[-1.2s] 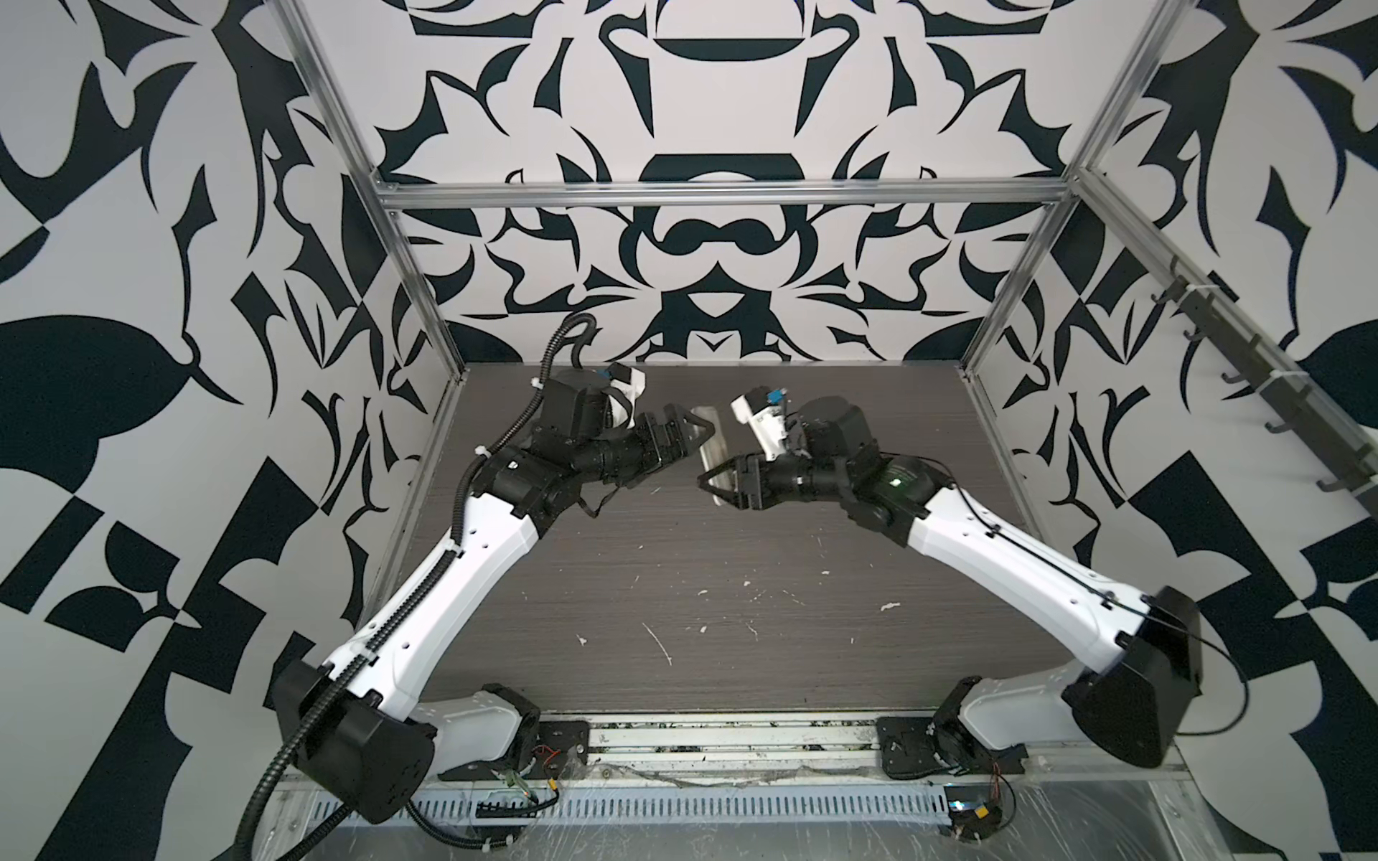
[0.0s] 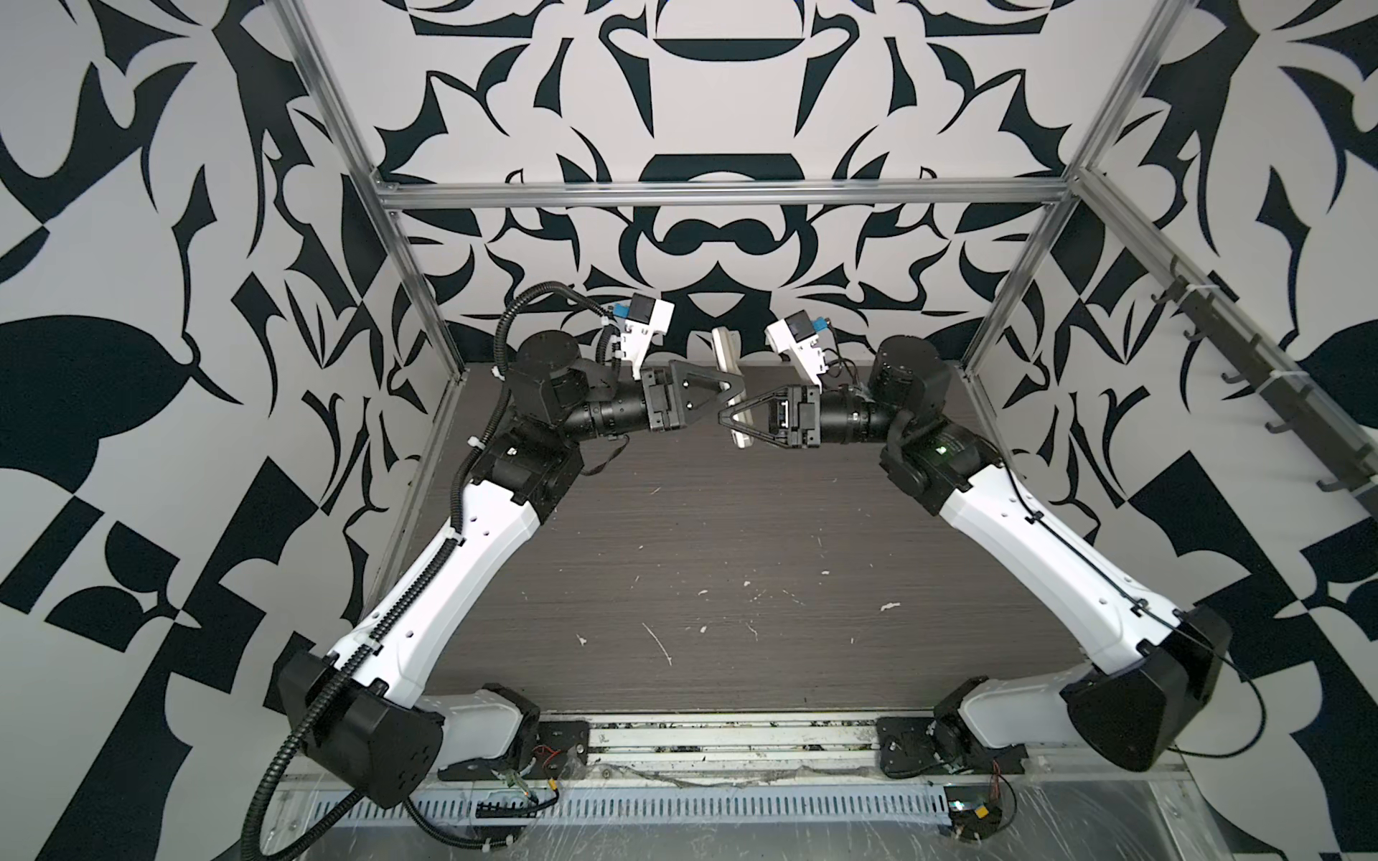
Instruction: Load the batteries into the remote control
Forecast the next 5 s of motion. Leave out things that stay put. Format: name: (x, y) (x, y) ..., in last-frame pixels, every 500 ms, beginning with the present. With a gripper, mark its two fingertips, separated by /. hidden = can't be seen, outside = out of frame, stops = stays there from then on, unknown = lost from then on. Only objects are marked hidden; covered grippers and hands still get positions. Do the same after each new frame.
white remote control: (734, 387) (734, 389) (732, 390) (679, 388) (649, 454) (675, 525) (695, 543) stops
robot's left gripper: (728, 391)/(743, 385) (731, 387)/(745, 380) (738, 382)/(744, 376) (686, 382)/(701, 371) (640, 451)/(667, 441) (667, 522)/(695, 516) (683, 541)/(710, 537) (684, 544)/(711, 541) (678, 545)/(728, 538) (640, 515)/(698, 507) (486, 525)/(547, 500)
robot's right gripper: (721, 416)/(720, 417) (723, 419)/(720, 420) (719, 420)/(717, 421) (726, 420)/(736, 425) (760, 441)/(794, 448) (788, 476)/(836, 480) (796, 492)/(846, 498) (798, 489)/(848, 495) (803, 482)/(854, 486) (839, 479)/(897, 480) (907, 509)/(974, 520)

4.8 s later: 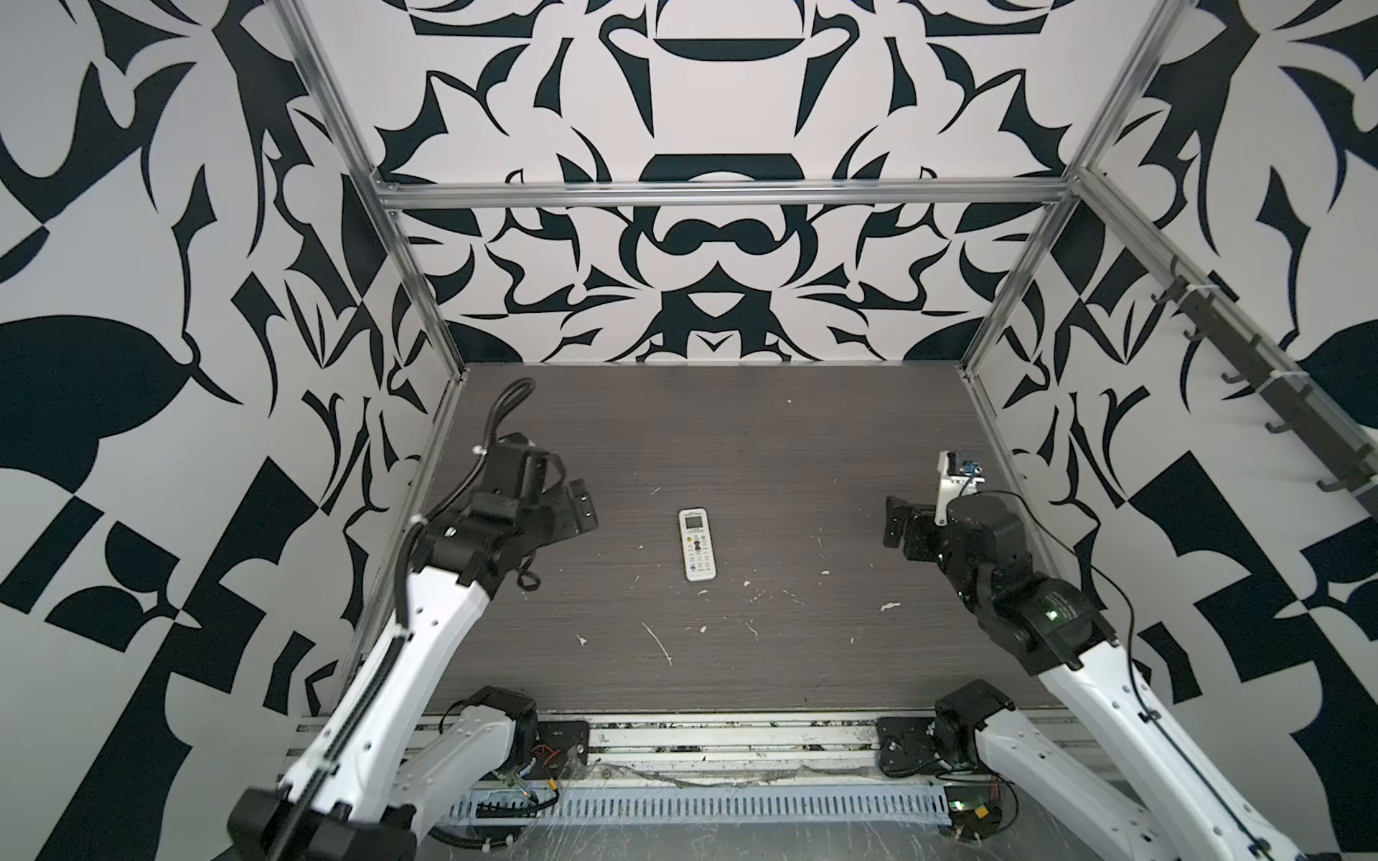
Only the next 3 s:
robot's left gripper: (531, 520)/(592, 501) (458, 533)/(517, 511) (472, 522)/(526, 501) (485, 496)/(537, 480) stops
robot's right gripper: (888, 500)/(954, 504) (915, 536)/(979, 546) (894, 519)/(954, 524) (882, 498)/(938, 503) stops

